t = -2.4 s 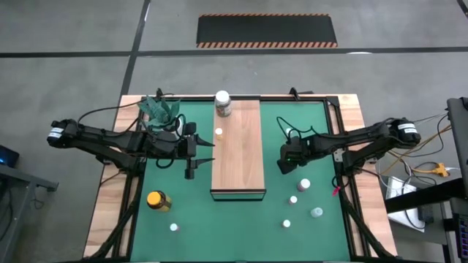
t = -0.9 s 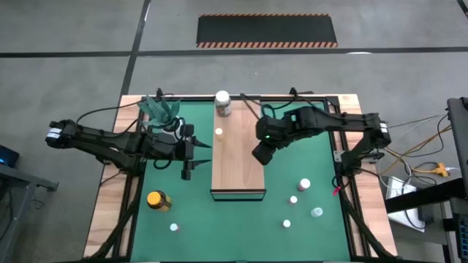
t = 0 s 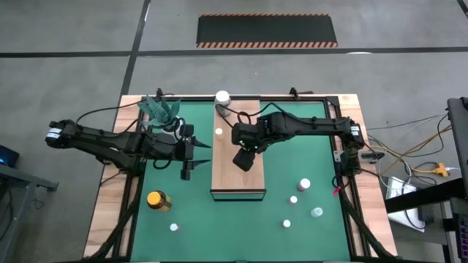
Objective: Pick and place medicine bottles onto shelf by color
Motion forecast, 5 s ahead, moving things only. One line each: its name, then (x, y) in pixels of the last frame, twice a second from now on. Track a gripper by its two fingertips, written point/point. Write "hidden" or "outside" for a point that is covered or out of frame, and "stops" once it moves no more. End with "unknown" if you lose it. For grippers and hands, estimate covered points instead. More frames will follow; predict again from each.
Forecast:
white medicine bottle: hidden hidden (233, 153) (224, 152) (194, 153) hidden hidden hidden hidden hidden hidden
robot's left gripper: (210, 148)/(210, 159) (209, 148)/(208, 159) (209, 148)/(209, 159) (209, 148)/(209, 159) (207, 150)/(206, 160) (191, 148)/(192, 158) (187, 142)/(186, 150) (186, 139)/(184, 148) (190, 140)/(186, 150) (189, 143)/(186, 150) (185, 143)/(183, 148)
robot's right gripper: (243, 155)/(249, 146) (258, 144)/(261, 139) (245, 150)/(245, 150) (232, 153)/(232, 153) (242, 156)/(242, 156) (252, 160)/(252, 160) (257, 162)/(257, 162) (265, 163)/(265, 163) stops

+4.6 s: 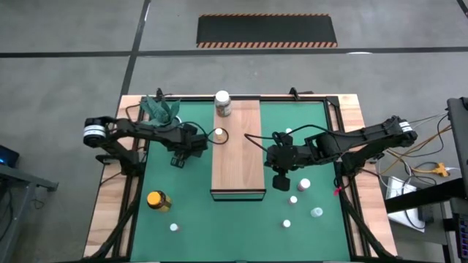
white medicine bottle: hidden hidden (202, 159) (217, 162) (229, 163) (231, 163) (232, 162) (234, 161) (233, 159) stops
robot's left gripper: (187, 143)/(185, 149) (185, 143)/(183, 149) (204, 155)/(202, 162) (222, 155)/(222, 163) (232, 161)/(232, 169) (235, 159)/(235, 167) (236, 158)/(235, 166) (236, 157)/(235, 167) (225, 152)/(225, 165) (221, 148)/(221, 161) (228, 150)/(229, 163)
robot's right gripper: (264, 165)/(264, 165) (263, 165)/(263, 165) (258, 167)/(258, 167) (242, 169)/(242, 169) (239, 166)/(240, 159) (236, 164)/(238, 152) (233, 163)/(236, 153) (233, 163)/(234, 157) (235, 156)/(237, 150) (231, 157)/(234, 149) (241, 154)/(244, 145)

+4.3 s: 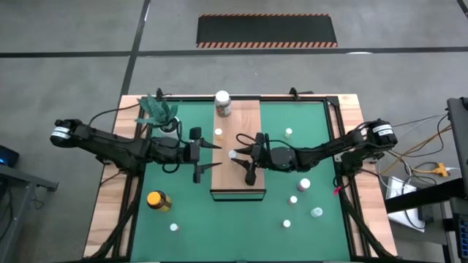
white medicine bottle: (233, 156) (233, 156) (233, 157) (232, 156) (225, 153) (220, 152) stops
robot's left gripper: (221, 149)/(222, 162) (222, 149)/(222, 162) (237, 150)/(237, 158) (235, 153)/(235, 153) (226, 148)/(226, 148) (226, 147)/(226, 147) (221, 146)/(221, 146) (222, 146)/(222, 146) (223, 145)/(223, 145) (222, 161)/(222, 162) (214, 157)/(214, 157)
robot's right gripper: (232, 156)/(234, 150) (234, 156)/(237, 146) (248, 158)/(249, 152) (249, 161)/(249, 158) (249, 161)/(249, 159) (249, 162)/(250, 159) (250, 162)/(250, 160) (250, 163)/(251, 161) (253, 162)/(253, 160) (268, 149)/(269, 147) (286, 128)/(288, 127)

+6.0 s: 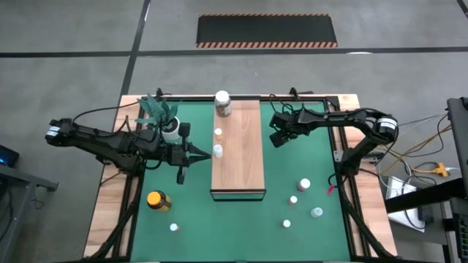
small yellowish bottle with white cap: hidden hidden (266, 131) hidden hidden hidden hidden (235, 133) stops
robot's right gripper: (283, 135)/(289, 132) (285, 134)/(289, 132) (256, 136)/(259, 133) (236, 135)/(238, 132) (234, 135)/(236, 131) (235, 136)/(237, 132) (234, 137)/(237, 128) (244, 131)/(245, 126) (247, 139)/(247, 139) (247, 139)/(247, 139) (240, 131)/(240, 131)

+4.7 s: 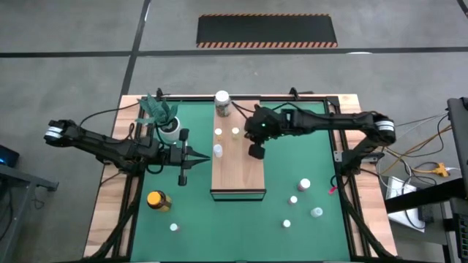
robot's left gripper: (210, 158)/(210, 158) (210, 158)/(210, 158) (210, 158)/(210, 158) (210, 158)/(210, 158) (210, 158)/(210, 158) (210, 158)/(210, 158) (210, 158)/(210, 158) (210, 158)/(210, 158) (210, 157)/(210, 157) (210, 156)/(210, 156) (207, 168)/(207, 168)
robot's right gripper: (245, 136)/(245, 136) (238, 131)/(238, 131) (238, 131)/(238, 131) (235, 130)/(235, 130) (235, 131)/(235, 131) (234, 131)/(234, 131) (238, 132)/(238, 132) (236, 132)/(236, 132) (236, 133)/(236, 133) (235, 133)/(235, 133) (243, 135)/(243, 135)

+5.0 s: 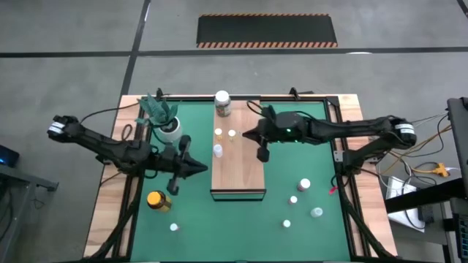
robot's left gripper: (207, 168)/(207, 168) (207, 180)/(207, 180) (177, 195)/(177, 195) (160, 204)/(160, 204) (151, 208)/(159, 211) (147, 198)/(163, 204) (150, 196)/(162, 200) (151, 196)/(161, 200) (154, 193)/(164, 197) (154, 191)/(168, 198) (160, 187)/(171, 193)
robot's right gripper: (243, 135)/(243, 135) (250, 148)/(250, 148) stops

